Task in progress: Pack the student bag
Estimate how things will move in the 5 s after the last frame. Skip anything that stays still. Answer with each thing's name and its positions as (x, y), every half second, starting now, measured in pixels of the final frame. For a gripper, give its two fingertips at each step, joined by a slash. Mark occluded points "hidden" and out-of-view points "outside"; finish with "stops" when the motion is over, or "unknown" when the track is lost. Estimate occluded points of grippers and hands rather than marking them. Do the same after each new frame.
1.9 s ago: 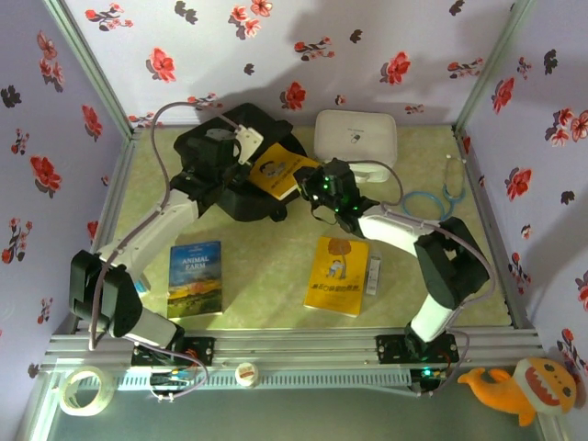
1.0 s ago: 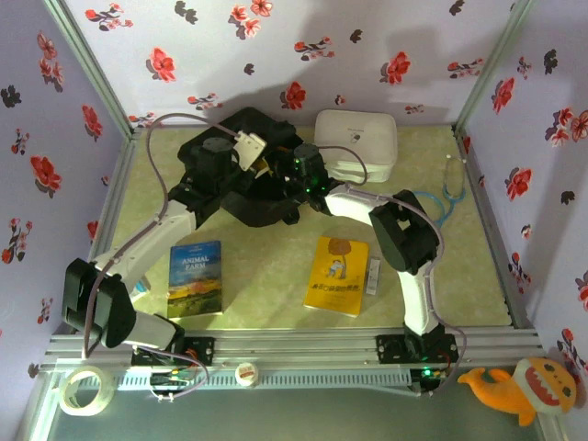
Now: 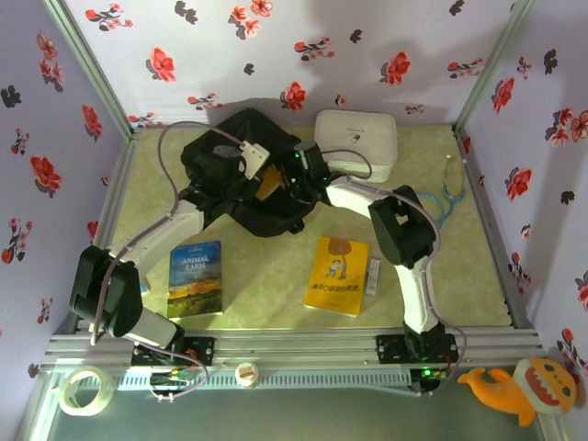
yellow book with brown circle: (337, 276) (337, 276) (337, 276) (337, 276) (340, 253) (341, 249) (341, 249) (341, 249) (339, 247) (347, 239) (349, 237)
robot's left gripper: (255, 168)/(256, 169) (246, 172)/(246, 173) (224, 186)/(253, 196) (245, 190)/(275, 196) (268, 202)/(297, 205) (311, 218)/(334, 221) (312, 232)/(331, 235) (314, 234)/(330, 236) (315, 236)/(331, 238) (328, 222)/(339, 221) (336, 227)/(341, 226)
robot's right gripper: (275, 165)/(281, 179) (293, 170)/(302, 186) (335, 218)/(354, 231) (333, 243)/(351, 255) (337, 225)/(353, 235) (354, 214)/(366, 220) (364, 236)/(369, 239) stops

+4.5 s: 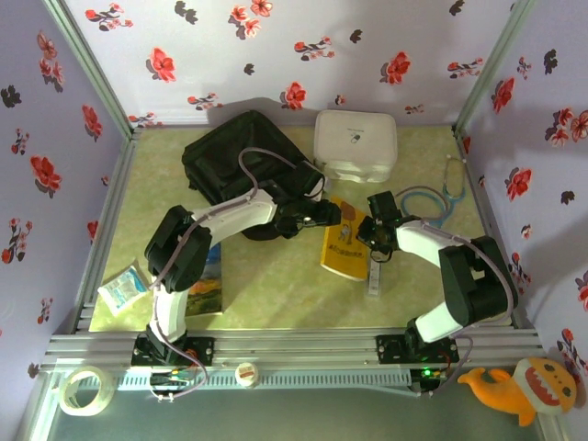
yellow book with brown circle: (347, 239) (349, 237) (328, 220) (304, 196) (280, 172) (288, 167) (318, 173) (348, 180) (354, 190) (353, 191) (348, 189)
robot's left gripper: (328, 222)/(339, 221) (336, 227)/(341, 226) (317, 212)/(319, 212) (257, 177)/(259, 176) (256, 161)/(256, 159) (254, 163)/(254, 161) (239, 189)/(249, 177) (257, 199)/(278, 205) (261, 206)/(276, 222) (262, 203)/(273, 218) (258, 202)/(270, 216)
robot's right gripper: (362, 237)/(366, 239) (361, 237)/(365, 240) (357, 218)/(367, 227) (322, 195)/(337, 210) (281, 181)/(292, 201) (286, 174)/(289, 184) (306, 187)/(307, 189) (361, 188)/(364, 190) (371, 198)/(373, 200) (368, 196)/(371, 198) (361, 191)/(363, 193)

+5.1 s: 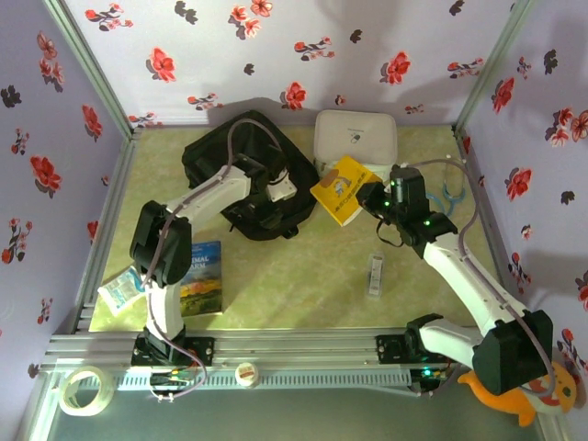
yellow book with brown circle: (346, 189) (348, 186) (346, 187) (330, 191) (311, 187) (292, 183) (276, 179) (263, 174) (261, 173) (261, 174) hidden
robot's left gripper: (259, 205)/(270, 220) (262, 197)/(266, 203) (260, 180)/(261, 181) (262, 172)/(263, 172) (265, 171)/(266, 172) (267, 171)/(268, 172) (268, 170)/(269, 171) (267, 166)/(268, 167) (263, 167)/(266, 169) (239, 191)/(263, 196) (195, 266)/(221, 255)
robot's right gripper: (361, 191)/(363, 193) (363, 188)/(365, 190) (365, 190)/(368, 192) (348, 191)/(350, 193) (323, 189)/(324, 191) (310, 180)/(311, 183) (288, 178)/(291, 182) (275, 177)/(278, 182) (290, 175)/(298, 187) (337, 188)/(354, 200) (325, 190)/(347, 200)

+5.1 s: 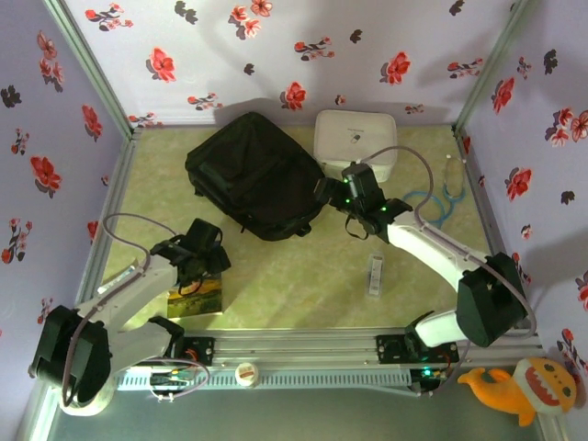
Animal Farm book: (195, 279) (204, 274) (214, 269) (223, 264) (226, 262) (229, 260) (231, 258) (231, 258) (219, 219) (251, 174) (273, 148)
robot's left gripper: (195, 273)/(221, 261) (213, 272)/(236, 259) (210, 251)/(235, 234) (185, 267)/(211, 249) (193, 272)/(216, 257) (202, 272)/(219, 260) (212, 251)/(221, 243) (214, 251)/(215, 250) (194, 215)/(196, 213) (236, 170)/(238, 169) (256, 141)/(257, 140)
robot's right gripper: (323, 188)/(345, 197) (320, 185)/(342, 194) (284, 191)/(306, 194) (235, 234)/(249, 228) (237, 249)/(246, 244) (239, 249)/(248, 245) (241, 247)/(250, 243) (240, 246)/(250, 242) (244, 202)/(261, 199) (302, 179)/(320, 189) (312, 157)/(317, 176)

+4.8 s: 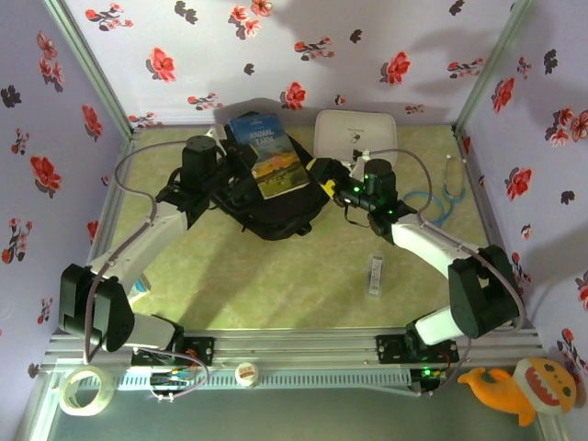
Animal Farm book: (269, 155) (278, 137) (278, 136) (297, 143) (322, 154) (350, 168) (359, 179) (362, 187) (364, 195) (356, 191) (331, 190)
robot's left gripper: (254, 152)/(255, 151) (264, 136)/(265, 135) (265, 136)/(265, 134) (259, 153)/(266, 140) (261, 175)/(287, 174) (274, 209)/(294, 225) (271, 207)/(286, 222) (271, 200)/(282, 212) (274, 199)/(280, 205) (270, 178)/(271, 179) (268, 170)/(269, 171)
robot's right gripper: (310, 167)/(322, 182) (300, 150)/(298, 172) (300, 149)/(297, 161) (303, 158)/(303, 160) (350, 164)/(351, 165) (364, 179)/(365, 181) (367, 190)/(368, 192) (371, 198)/(372, 200) (374, 200)/(376, 203) (369, 195)/(370, 197) (353, 191)/(354, 193)

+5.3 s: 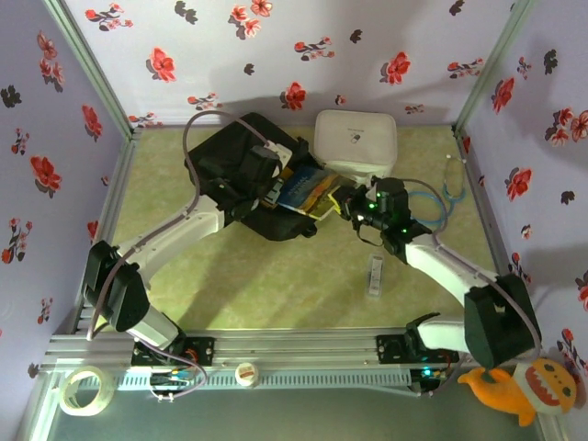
Animal Farm book: (314, 192) (288, 184) (268, 175) (265, 174) (266, 175) hidden hidden hidden hidden hidden hidden
robot's left gripper: (270, 173)/(272, 173) (274, 173)/(275, 174) (274, 172)/(275, 173) (273, 172)/(275, 172) (272, 174)/(277, 176) (259, 185)/(283, 193) (208, 215)/(225, 201) (223, 201)/(227, 194) (225, 190)/(225, 190) stops
robot's right gripper: (331, 194)/(332, 196) (309, 189)/(310, 191) (284, 179)/(285, 181) (277, 177)/(280, 185) (306, 171)/(310, 186) (345, 181)/(356, 198) (335, 178)/(350, 195) (329, 184)/(346, 199) (316, 189)/(337, 198) (262, 216)/(280, 216) (248, 220)/(263, 221)

